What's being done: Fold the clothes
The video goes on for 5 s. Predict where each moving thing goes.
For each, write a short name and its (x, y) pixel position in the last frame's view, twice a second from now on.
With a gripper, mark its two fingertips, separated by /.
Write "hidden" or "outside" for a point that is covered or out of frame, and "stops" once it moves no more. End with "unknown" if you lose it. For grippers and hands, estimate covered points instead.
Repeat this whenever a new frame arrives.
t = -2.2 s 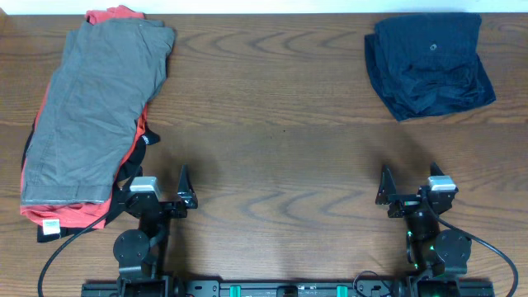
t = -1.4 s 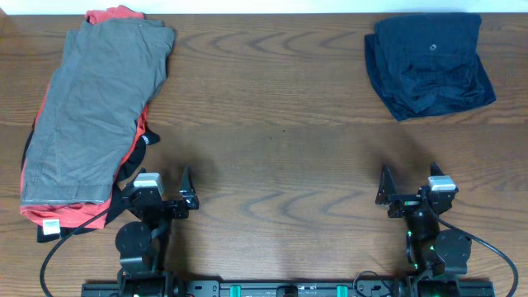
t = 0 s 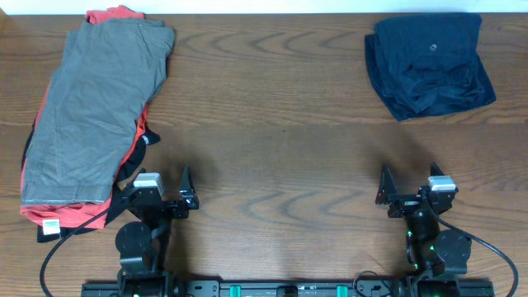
robot's left gripper: (147, 170)/(188, 168) (147, 170)/(188, 168) (147, 170)/(188, 168) (147, 170)/(188, 168) (147, 170)/(188, 168) (147, 170)/(188, 168) (143, 167)/(185, 165) (125, 135)/(174, 132) (104, 105)/(154, 102) (39, 110)/(83, 95) (19, 149)/(53, 130)
robot's right gripper: (384, 166)/(429, 163) (384, 166)/(429, 163) (384, 166)/(429, 163) (384, 166)/(429, 163) (384, 166)/(429, 163) (387, 164)/(432, 163) (386, 163)/(432, 159) (387, 128)/(435, 119) (361, 84)/(399, 74) (347, 91)/(379, 82) (345, 98)/(378, 90)

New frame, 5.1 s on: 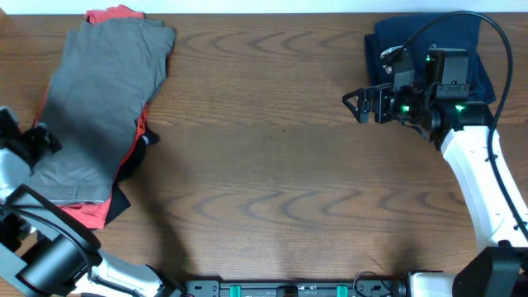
gray shorts: (94, 111) (94, 111) (94, 111) (96, 109) (129, 82) (169, 72) (220, 87) (270, 103) (284, 112) stops
robot's left gripper: (15, 158)/(49, 138) (32, 171)/(53, 158) (40, 166)/(41, 165) (36, 135)/(37, 134) (162, 76)/(163, 75) (305, 97)/(306, 97) (362, 130)/(362, 130) (359, 129)/(386, 159) (231, 98)/(268, 110) (241, 117)/(275, 130) (233, 120)/(265, 132)
robot's right gripper: (344, 99)/(377, 91) (345, 98)/(379, 91) (345, 98)/(380, 90) (348, 95)/(377, 88) (374, 75)/(403, 75) (414, 78)/(446, 86) (432, 78)/(464, 89) (440, 78)/(475, 91) (428, 79)/(462, 89) (401, 85)/(434, 90) (397, 88)/(429, 93)

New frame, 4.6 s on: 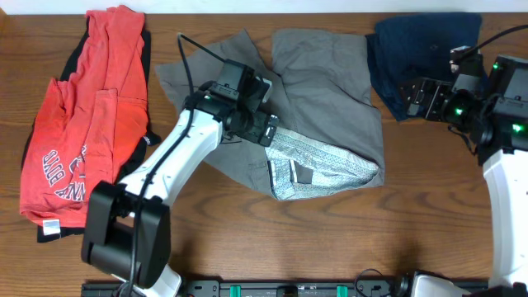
gray shorts: (285, 113) (285, 113) (285, 113) (283, 114) (276, 124) (267, 146) (264, 157) (264, 158) (264, 158) (264, 158) (264, 148)
robot's left gripper: (240, 119)/(274, 132) (232, 120)/(263, 131) (239, 129)/(262, 137) (236, 146)/(237, 146) (221, 187)/(222, 187) (211, 229)/(220, 229) (204, 200)/(238, 201) (185, 138)/(227, 135) (169, 126)/(210, 124) stops
robot's right gripper: (398, 86)/(431, 91) (397, 88)/(430, 94) (399, 88)/(433, 95) (398, 90)/(431, 97) (397, 96)/(429, 103) (397, 97)/(428, 105) (386, 98)/(416, 103) (335, 118)/(363, 116) (345, 138)/(378, 142) (341, 122)/(363, 124) (347, 104)/(347, 104)

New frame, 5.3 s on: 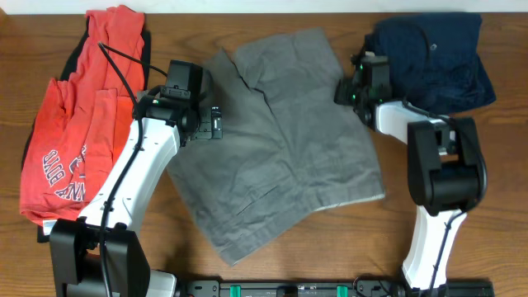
gray shorts: (265, 141) (267, 119) stops
robot's left gripper: (171, 126)/(212, 125) (179, 128)/(218, 128) (181, 126)/(219, 126) (120, 123)/(163, 109) (66, 154)/(105, 126) (64, 158)/(102, 129) (67, 159)/(105, 131) (70, 160)/(107, 132) stops
robot's right gripper: (342, 83)/(342, 83) (336, 49)/(336, 49) (326, 58)/(361, 58) (281, 111)/(316, 103) (240, 180)/(271, 159) (241, 241)/(266, 210) (254, 252)/(272, 227) (262, 239)/(269, 228) (261, 240)/(268, 228) (266, 237)/(267, 236) (275, 213)/(278, 211)

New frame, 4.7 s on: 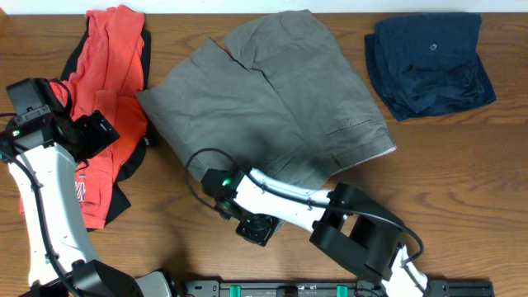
gray shorts: (267, 119) (267, 119) (271, 121) (284, 131) (298, 140) (298, 140) (298, 140) (297, 142) (292, 145) (284, 153) (281, 155)
robot's left gripper: (71, 161)/(108, 134) (71, 161)/(108, 134) (76, 157)/(113, 130) (89, 152)/(126, 128) (131, 148)/(169, 136) (163, 158)/(201, 155) (173, 195)/(199, 190) (183, 194)/(184, 194) (170, 190)/(171, 190) (160, 206)/(161, 206) (144, 217)/(176, 196)
robot's right gripper: (269, 236)/(269, 236) (268, 205)/(281, 195) (280, 206)/(301, 197) (318, 198)/(342, 200) (362, 163)/(386, 172) (368, 140)/(397, 148) (367, 139)/(397, 146) (362, 136)/(391, 140) (355, 134)/(383, 137) (354, 128)/(382, 132) (354, 129)/(383, 132)

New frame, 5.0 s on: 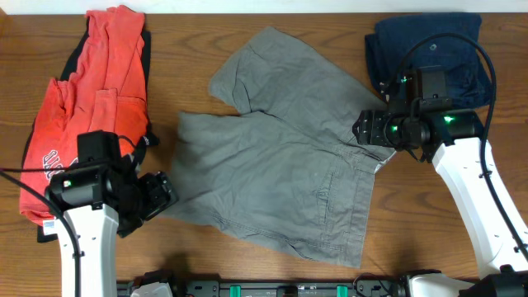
gray shorts: (281, 155) (281, 155) (281, 155) (281, 155) (275, 153) (261, 149) (247, 145) (248, 144) (251, 135) (254, 133) (255, 132)
robot's left gripper: (144, 217)/(176, 196) (155, 115)/(190, 108) (202, 73)/(232, 80) (217, 84)/(228, 87) (211, 87)/(212, 87) (168, 105)/(169, 105) (170, 116)/(171, 115) (170, 115)/(171, 114) (170, 113)/(171, 113) (155, 115)/(184, 105) (125, 99)/(165, 90)
robot's right gripper: (354, 129)/(383, 132) (358, 128)/(391, 129) (360, 129)/(395, 130) (362, 130)/(395, 130) (363, 127)/(395, 127) (356, 122)/(387, 122) (342, 95)/(366, 97) (347, 90)/(360, 92) (358, 62)/(358, 62) (348, 42)/(384, 47) (365, 42)/(409, 46)

